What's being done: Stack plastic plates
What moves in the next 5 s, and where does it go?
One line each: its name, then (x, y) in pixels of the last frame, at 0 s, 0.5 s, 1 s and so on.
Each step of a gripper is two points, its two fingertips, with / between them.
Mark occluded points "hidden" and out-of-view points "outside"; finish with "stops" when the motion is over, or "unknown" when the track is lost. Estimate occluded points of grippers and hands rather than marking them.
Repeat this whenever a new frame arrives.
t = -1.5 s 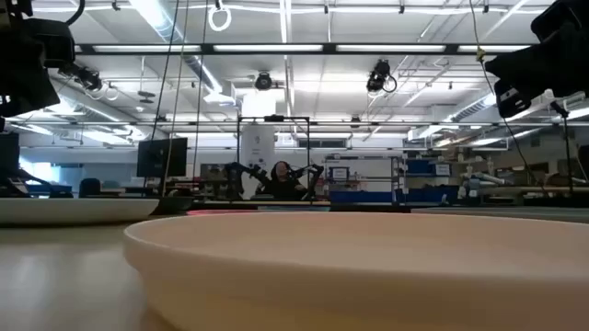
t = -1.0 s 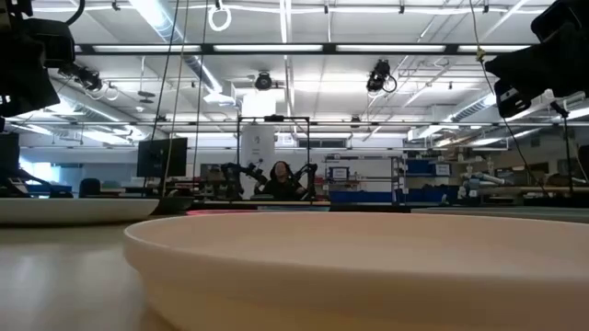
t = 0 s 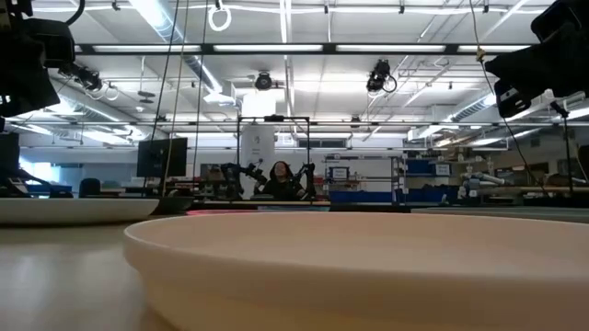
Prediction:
robot's right gripper: (491, 63)/(487, 66) (491, 63)/(487, 66) (491, 63)/(487, 66) (491, 63)/(487, 66) (491, 63)/(487, 66) (491, 63)/(487, 66) (491, 63)/(487, 66) (491, 63)/(487, 66) (487, 40)/(483, 43) outside/(481, 3) (460, 10)/(457, 15)

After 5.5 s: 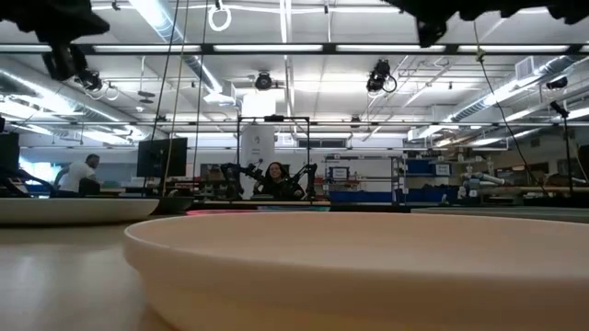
translucent pink plate: (254, 217) (254, 217) (254, 217) (254, 217) (269, 208) (273, 174) (287, 173) (293, 182) (291, 196) (294, 196) (297, 204)
robot's left gripper: (111, 27)/(110, 25) outside (148, 21)/(148, 19) (148, 24)/(148, 22) (149, 26)/(148, 24) (149, 26)/(148, 24) (149, 26)/(148, 24) (146, 9)/(146, 8) outside stops
robot's right gripper: outside (342, 128)/(325, 126) (321, 222)/(306, 205) (315, 228)/(300, 216) (303, 220)/(303, 219) (280, 150)/(280, 149) (296, 170)/(296, 170) (291, 168)/(291, 168) (286, 205)/(286, 205) (284, 196)/(286, 189) (290, 206)/(292, 199)

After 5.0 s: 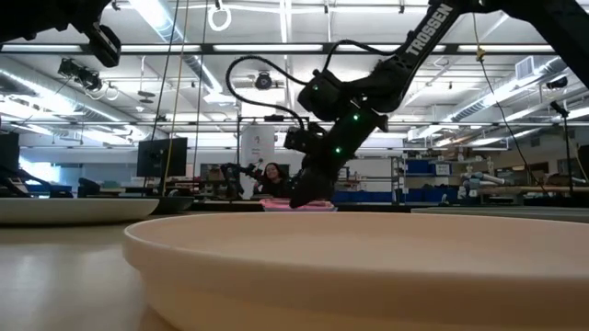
translucent pink plate: (297, 204) (301, 210) (301, 210) (301, 210) (301, 210) (301, 209) (305, 209) (318, 209) (401, 202) (483, 196) (469, 203)
light blue plate: (300, 211) (301, 211) (301, 211) (301, 211) (301, 211) (301, 210) (305, 210) (318, 210) (401, 204) (483, 198) (469, 202)
robot's right gripper: (290, 206)/(292, 199) (294, 207)/(296, 201) (295, 207)/(297, 201) (307, 216)/(308, 210) (309, 217)/(309, 210) (322, 222)/(321, 215) (317, 219)/(316, 217) (321, 208)/(321, 207) (392, 153)/(392, 153) (462, 197)/(462, 197) (445, 198)/(447, 196)

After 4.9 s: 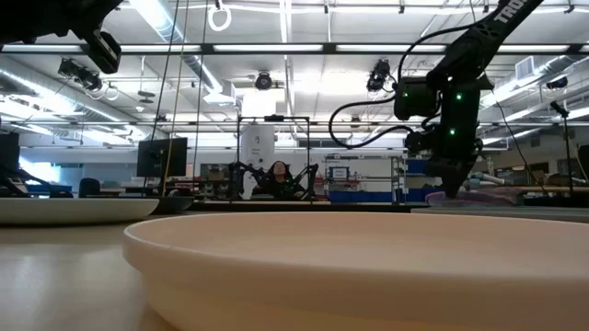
robot's left gripper: outside (132, 1)/outside (137, 0)/outside (155, 57)/(155, 57) (168, 59)/(168, 59) (187, 82)/(187, 82) (191, 90)/(191, 90) (193, 102)/(200, 94) (204, 125)/(215, 122) (194, 163)/(209, 162) (196, 161)/(209, 163)
robot's right gripper: (447, 198)/(448, 196) (436, 194)/(440, 191) (399, 127)/(403, 129) (331, 99)/(333, 99) (341, 110)/(343, 109) (343, 107)/(345, 105) (343, 113)/(345, 112) (343, 113)/(344, 112) (344, 118)/(345, 117) (347, 123)/(348, 121) (347, 126)/(349, 125)

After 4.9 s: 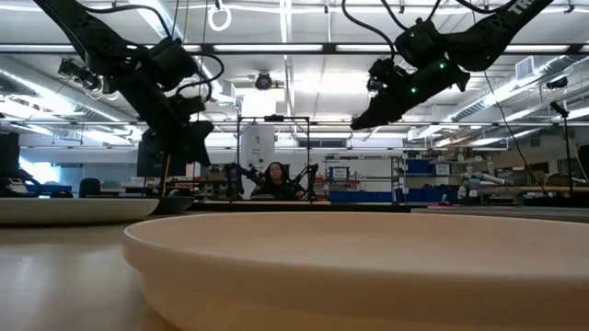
dark blue-grey plate: (144, 205) (144, 205) (144, 205) (144, 205) (144, 205) (143, 204) (141, 198) (131, 181) (107, 159) (77, 146) (60, 142)
robot's left gripper: (194, 162)/(208, 164) (185, 171)/(200, 173) (179, 175)/(196, 177) (165, 183)/(182, 186) (159, 191)/(172, 194) (164, 211)/(173, 217) (161, 213)/(164, 214) (182, 157)/(182, 157) (138, 112)/(139, 111) (78, 125)/(78, 125) (93, 128)/(93, 128)
robot's right gripper: (348, 126)/(350, 125) (342, 123)/(344, 123) (337, 120)/(340, 120) (337, 121)/(339, 122) (332, 107)/(335, 108) (324, 89)/(328, 93) (325, 93)/(329, 97) (326, 93)/(329, 97) (325, 90)/(328, 96) (325, 77)/(327, 86) (333, 60)/(334, 71)

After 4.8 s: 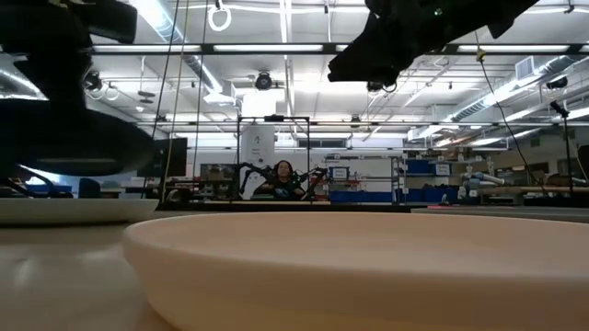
dark blue-grey plate: (59, 138) (60, 149) (62, 160) (61, 183) (61, 195) (61, 197) (63, 200) (63, 202) (68, 184) (69, 108) (5, 95)
off-white plate: (61, 211) (61, 211) (61, 211) (61, 211) (61, 211) (61, 211) (61, 211) (61, 211) (66, 192) (66, 114) (2, 101)
robot's left gripper: (86, 131)/(86, 131) (91, 123)/(91, 123) (94, 153)/(94, 153) (70, 208)/(70, 208) (77, 199)/(76, 201) (67, 179)/(46, 181) (69, 173)/(52, 178) (51, 219)/(33, 229) (48, 206)/(46, 207) (14, 51)/(6, 48) outside
robot's right gripper: (329, 67)/(330, 76) (341, 55)/(340, 66) (346, 49)/(345, 61) (346, 49)/(345, 61) (342, 54)/(342, 66) (334, 31)/(334, 46) (344, 46)/(343, 59) (350, 37)/(348, 51) (343, 48)/(344, 60) (341, 61)/(346, 67) (339, 14)/(347, 24)

